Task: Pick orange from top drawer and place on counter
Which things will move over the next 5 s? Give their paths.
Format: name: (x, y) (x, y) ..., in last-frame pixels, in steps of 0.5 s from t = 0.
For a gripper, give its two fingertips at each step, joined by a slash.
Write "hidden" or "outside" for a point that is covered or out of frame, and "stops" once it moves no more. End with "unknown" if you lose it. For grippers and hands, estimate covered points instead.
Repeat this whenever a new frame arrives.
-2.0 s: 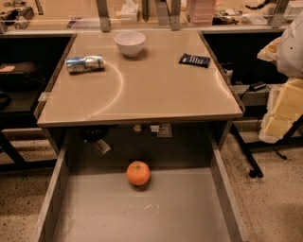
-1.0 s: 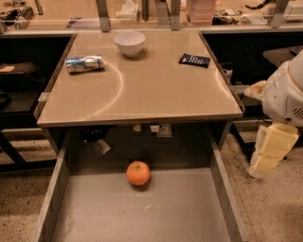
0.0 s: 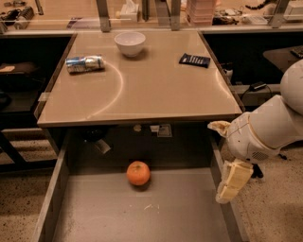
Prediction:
orange: (138, 173) (138, 173) (138, 173) (138, 173) (138, 173) (138, 173) (138, 173) (138, 173) (138, 174) (140, 176) (144, 178)
robot gripper: (208, 126)/(220, 201) (200, 133)/(205, 203) (186, 137)/(185, 199) (165, 139)/(165, 198) (149, 142)/(150, 199) (144, 147)/(146, 201) (140, 151)/(143, 203) (138, 153)/(141, 200) (135, 159)/(136, 193) (135, 164)/(135, 189) (139, 165)/(139, 191)

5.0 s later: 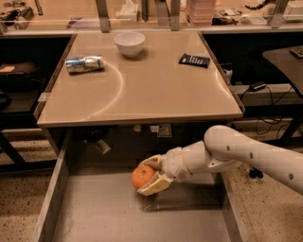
orange: (144, 178) (150, 164) (151, 143) (149, 126) (146, 123) (141, 97) (138, 72) (141, 68) (150, 68) (152, 73) (152, 75)
robot gripper: (139, 165)/(139, 191) (145, 149)/(144, 179) (147, 126)/(145, 160) (147, 107)/(142, 144) (144, 103)/(140, 141) (139, 80)/(134, 113) (136, 57)/(131, 87) (140, 55)/(133, 80) (149, 58)/(141, 78) (152, 64)/(143, 82) (152, 67)/(143, 84)

